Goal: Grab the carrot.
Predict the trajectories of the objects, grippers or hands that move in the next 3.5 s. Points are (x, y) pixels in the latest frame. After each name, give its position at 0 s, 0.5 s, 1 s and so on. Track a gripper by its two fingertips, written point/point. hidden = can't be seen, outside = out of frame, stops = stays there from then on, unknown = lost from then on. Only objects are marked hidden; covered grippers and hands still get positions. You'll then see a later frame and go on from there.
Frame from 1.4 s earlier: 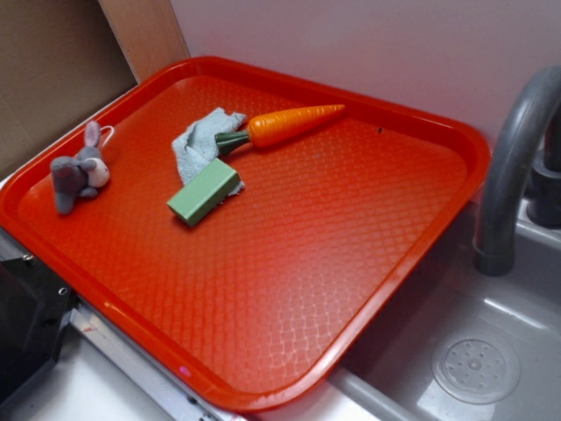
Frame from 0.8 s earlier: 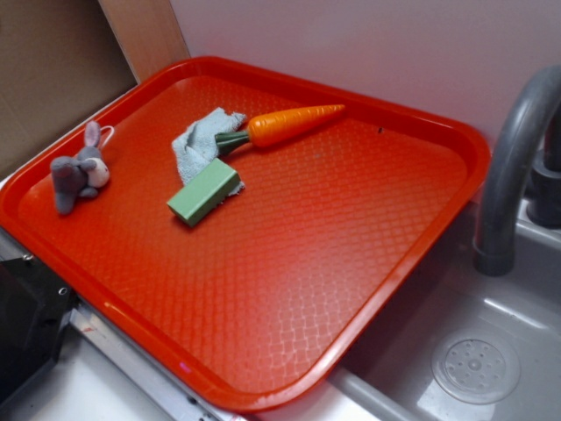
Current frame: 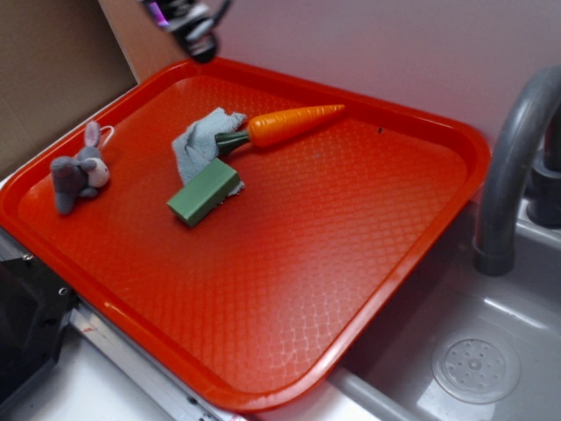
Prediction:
orange toy carrot: (279, 126) (279, 126) (279, 126) (279, 126) (280, 127) (259, 100) (224, 54) (196, 17)
robot's right gripper: (183, 21)/(209, 46) (246, 48)/(270, 73) (265, 74)/(287, 104) (269, 103)/(289, 136) (274, 124)/(293, 157) (275, 136)/(290, 163) (253, 111)/(273, 140) (170, 11)/(207, 36)

